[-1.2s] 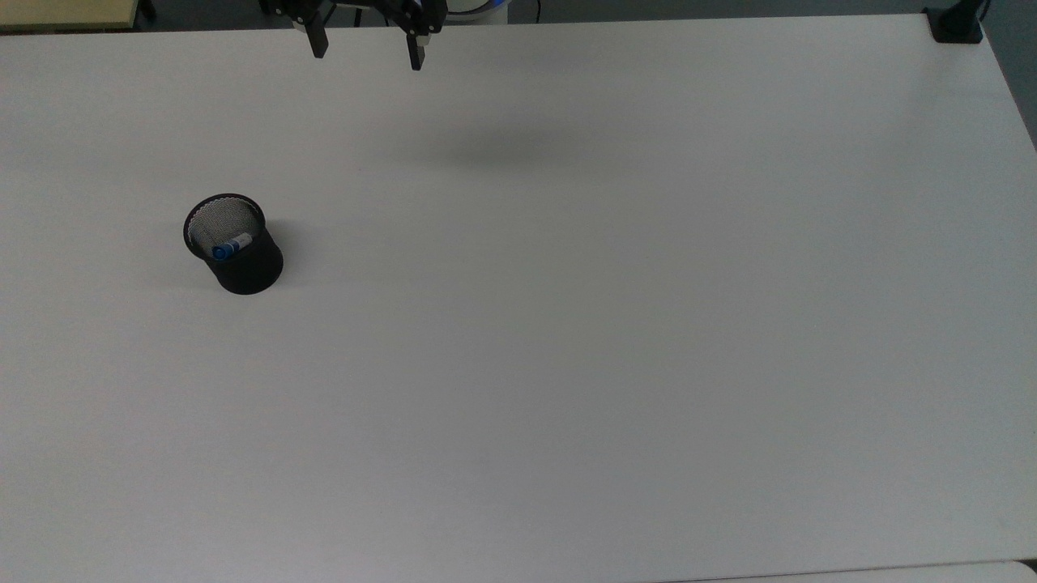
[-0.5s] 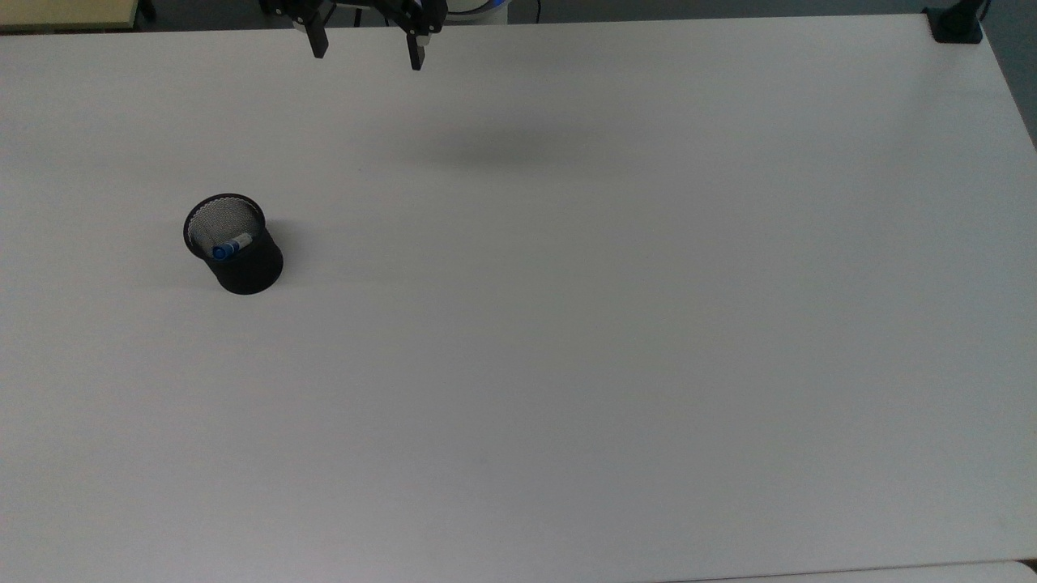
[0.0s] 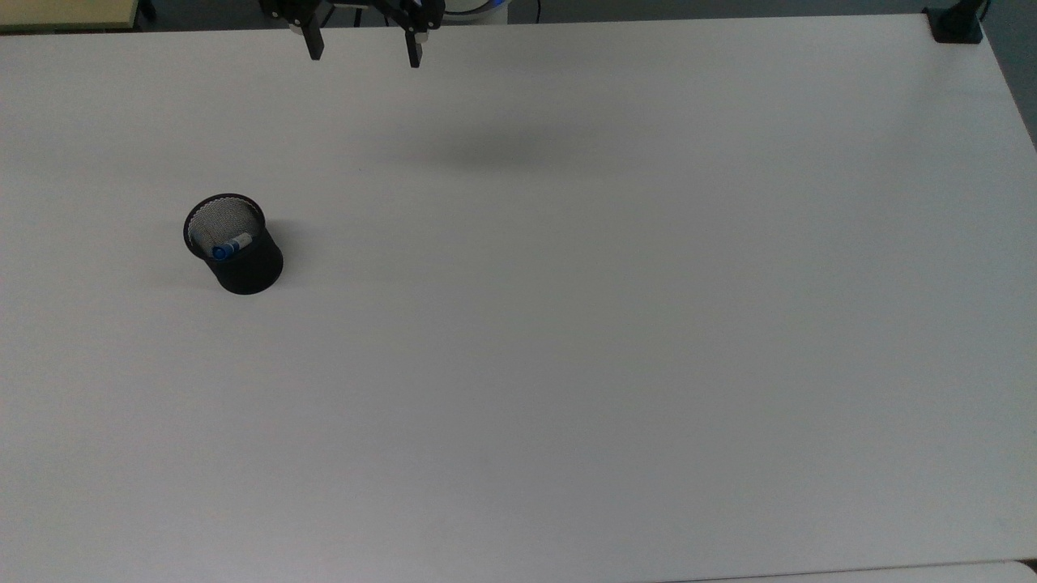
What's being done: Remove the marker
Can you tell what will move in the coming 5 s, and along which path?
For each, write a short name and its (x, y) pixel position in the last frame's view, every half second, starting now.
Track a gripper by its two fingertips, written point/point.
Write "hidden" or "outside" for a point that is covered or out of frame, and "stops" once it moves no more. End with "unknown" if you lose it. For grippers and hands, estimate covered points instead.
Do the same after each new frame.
blue and white marker: (237, 245) (237, 245) (237, 245) (237, 245) (237, 245) (234, 245) (230, 246) (226, 237) (220, 166) (336, 103) (439, 145)
gripper: (322, 56)/(412, 62) (255, 58)/(348, 53) (207, 108)/(298, 112) (199, 225)/(278, 234) (185, 241)/(232, 249) (185, 262)/(238, 270) (206, 269)/(221, 271) (202, 265)/(217, 267) (180, 186)/(196, 189) (328, 125)/(345, 127) (459, 201)/(473, 202)

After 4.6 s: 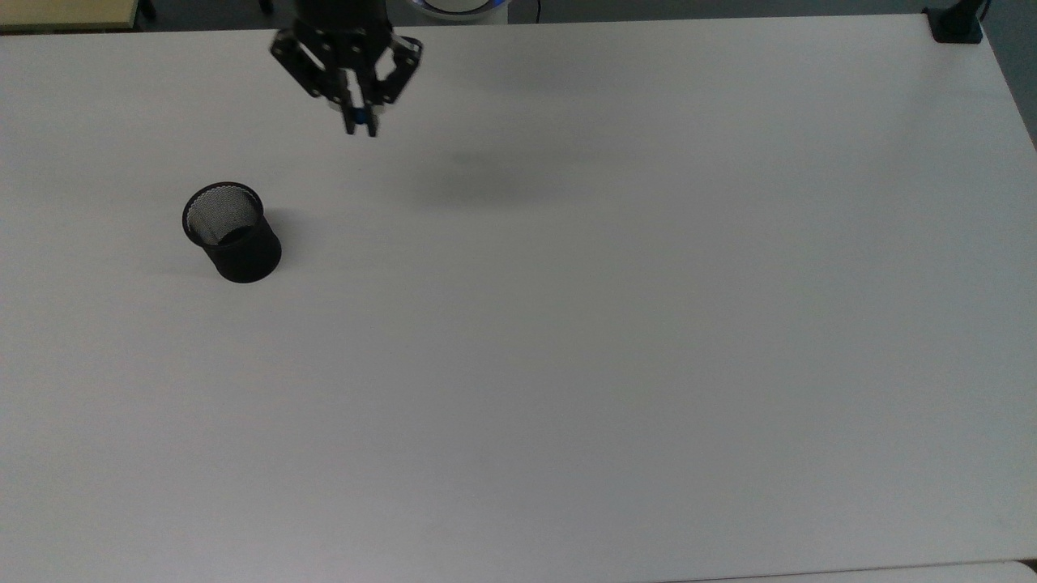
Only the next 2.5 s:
blue and white marker: (357, 96) (452, 153) (493, 197) (493, 212) stops
gripper: (356, 132)/(372, 133) (469, 206)/(482, 207) (487, 240)/(501, 242) (460, 233)/(528, 244) (427, 173)/(505, 191) (351, 33)/(434, 55)

